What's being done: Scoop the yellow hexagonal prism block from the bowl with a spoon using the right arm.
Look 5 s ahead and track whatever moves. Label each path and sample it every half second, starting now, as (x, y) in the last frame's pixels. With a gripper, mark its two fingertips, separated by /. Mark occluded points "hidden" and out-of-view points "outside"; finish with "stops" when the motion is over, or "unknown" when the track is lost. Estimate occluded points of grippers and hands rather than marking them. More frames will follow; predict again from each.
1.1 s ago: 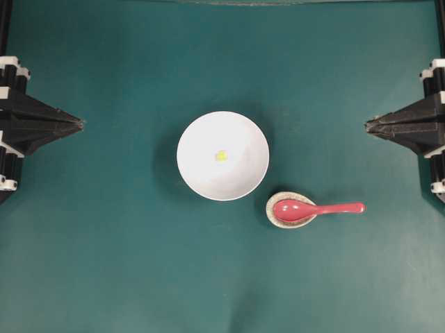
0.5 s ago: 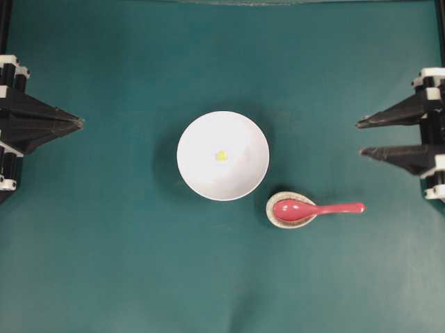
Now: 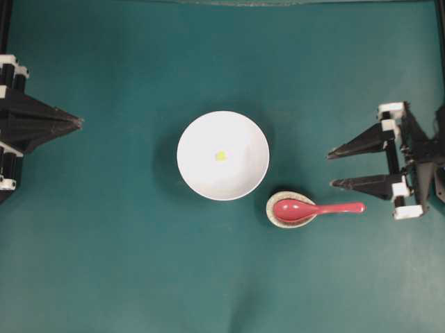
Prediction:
red spoon: (314, 210) (314, 210) (314, 210) (314, 210) (313, 211) (304, 197) (290, 175) (272, 145) (255, 148) (249, 154) (239, 151)
yellow hexagonal block: (221, 156) (221, 156) (221, 156) (221, 156) (221, 156) (221, 156) (221, 156) (221, 156) (220, 156) (215, 156) (205, 151)
right gripper: (327, 156)/(330, 183) (322, 176)/(325, 202) (318, 193)/(321, 217) (318, 198)/(321, 217) (318, 203)/(320, 217) (311, 191)/(311, 204) (298, 168)/(296, 181) (276, 139)/(276, 151) (259, 143)/(259, 155) (251, 148)/(253, 161) (239, 147)/(241, 159)

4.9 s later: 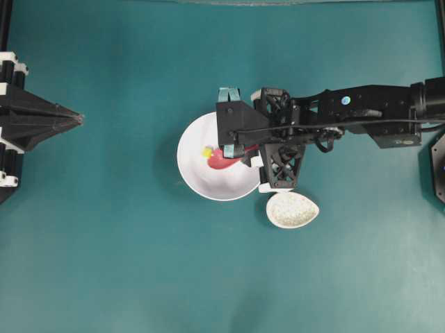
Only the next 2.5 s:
red spoon: (241, 152) (234, 147) (232, 145) (235, 145) (254, 139) (265, 137)
yellow hexagonal block: (207, 152) (197, 146) (195, 144) (198, 145) (222, 139) (232, 136)
right gripper: (241, 148)/(243, 161) (233, 143)/(234, 154) (232, 140)/(232, 152) (236, 138)/(235, 152) (260, 132)/(260, 147) (272, 128)/(271, 145)

